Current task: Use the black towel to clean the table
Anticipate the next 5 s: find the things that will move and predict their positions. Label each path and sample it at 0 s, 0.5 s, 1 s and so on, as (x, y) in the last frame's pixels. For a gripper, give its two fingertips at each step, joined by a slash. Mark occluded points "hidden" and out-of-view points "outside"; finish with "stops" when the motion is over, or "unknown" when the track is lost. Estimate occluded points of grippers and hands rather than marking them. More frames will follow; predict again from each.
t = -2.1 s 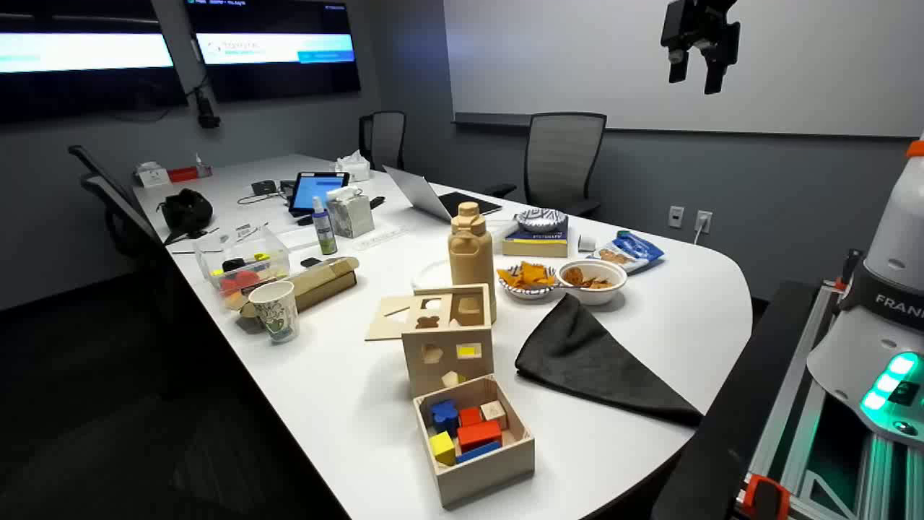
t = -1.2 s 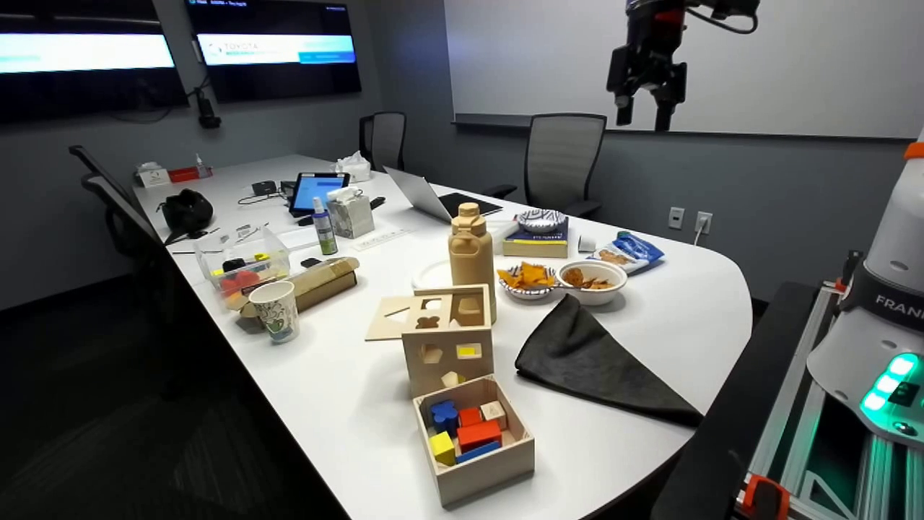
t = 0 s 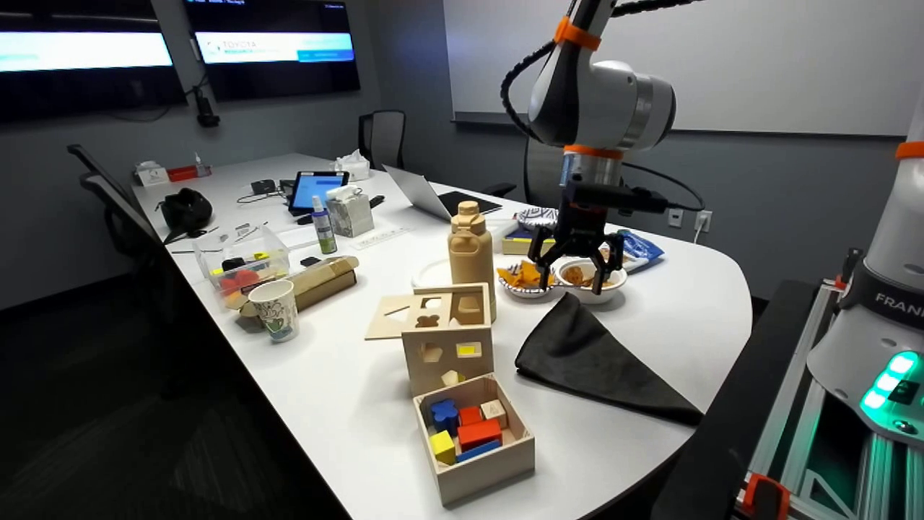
black towel: (592, 364) (592, 364) (593, 367) (590, 370) (584, 372) (591, 378) (605, 386) (600, 383) (582, 374) (571, 372) (590, 391)
gripper: (594, 295)/(545, 291) (596, 318)/(549, 316) (591, 333)/(547, 332) (579, 344)/(551, 342) (555, 343)/(553, 343) (542, 353)/(540, 353) (576, 369)/(574, 369) (582, 342)/(581, 341) (559, 327)/(557, 326) (533, 343)/(531, 342) (564, 369)/(562, 368)

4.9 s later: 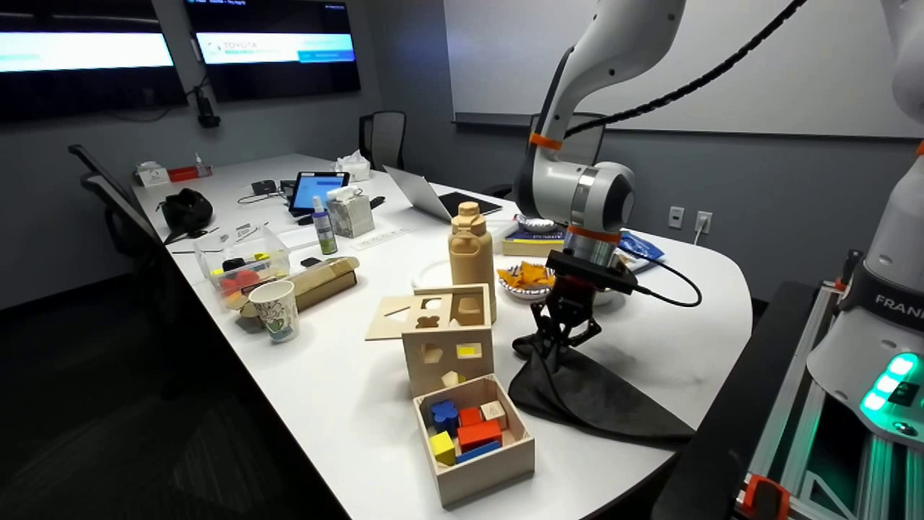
black towel: (585, 393) (604, 386) (589, 374) (573, 361) (567, 384) (582, 418) (619, 430) (639, 420) (646, 399) (641, 376) (622, 372)
gripper: (551, 363)/(549, 363) (583, 360)/(581, 359) (589, 340)/(587, 339) (553, 334)/(552, 333) (533, 358)/(531, 357) (550, 388)/(548, 387) (603, 406)/(601, 405) (634, 397)/(632, 396) (634, 374)/(633, 373) (625, 345)/(623, 345) (595, 339)/(593, 338)

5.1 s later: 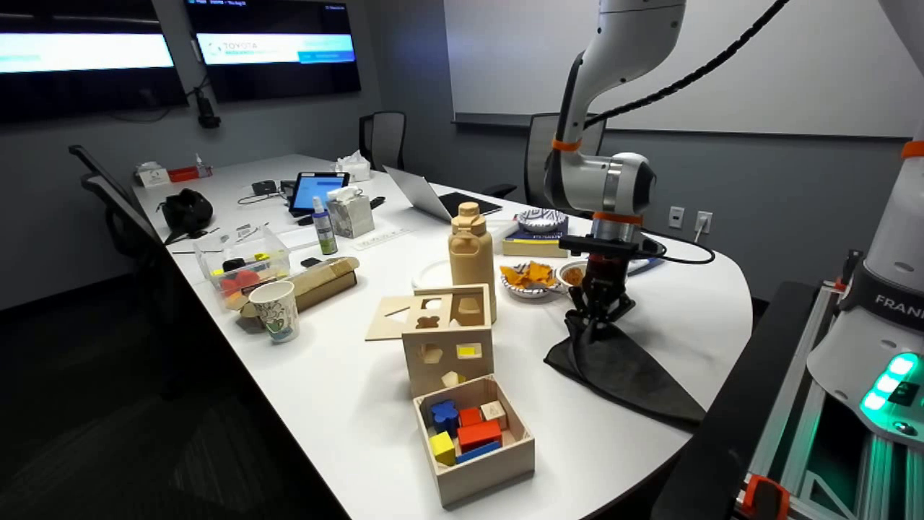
black towel: (619, 371) (648, 381) (670, 369) (657, 356) (617, 379) (594, 406) (598, 412) (580, 387) (587, 398) (611, 393) (644, 370)
gripper: (593, 341)/(592, 340) (626, 359)/(624, 358) (669, 351)/(667, 351) (640, 326)/(638, 326) (586, 342)/(584, 342) (568, 369)/(566, 369) (574, 375)/(572, 374) (558, 351)/(556, 351) (539, 359)/(538, 359) (593, 365)/(591, 365) (638, 325)/(636, 325)

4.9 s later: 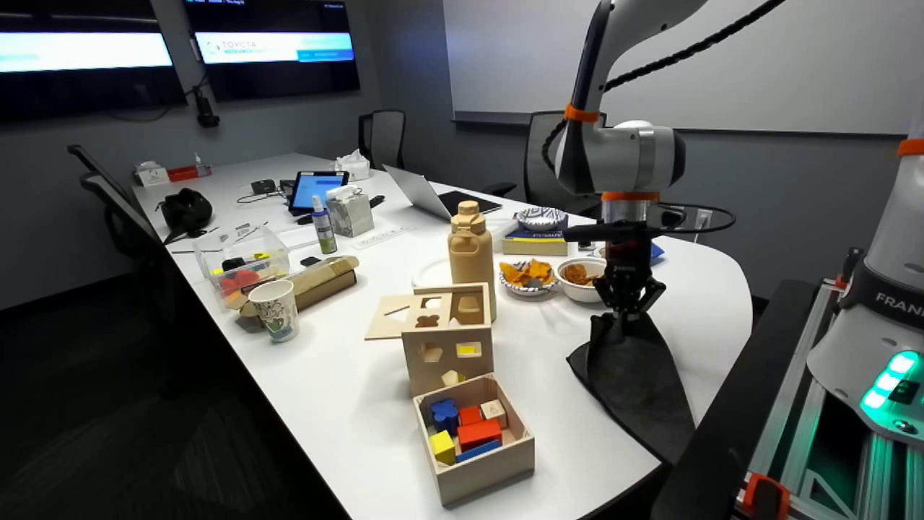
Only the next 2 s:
black towel: (637, 381) (661, 340) (663, 305) (659, 286) (657, 280)
gripper: (627, 336)/(625, 336) (652, 295)/(651, 295) (660, 266)/(659, 265) (658, 246)/(657, 245) (657, 238)/(651, 234)

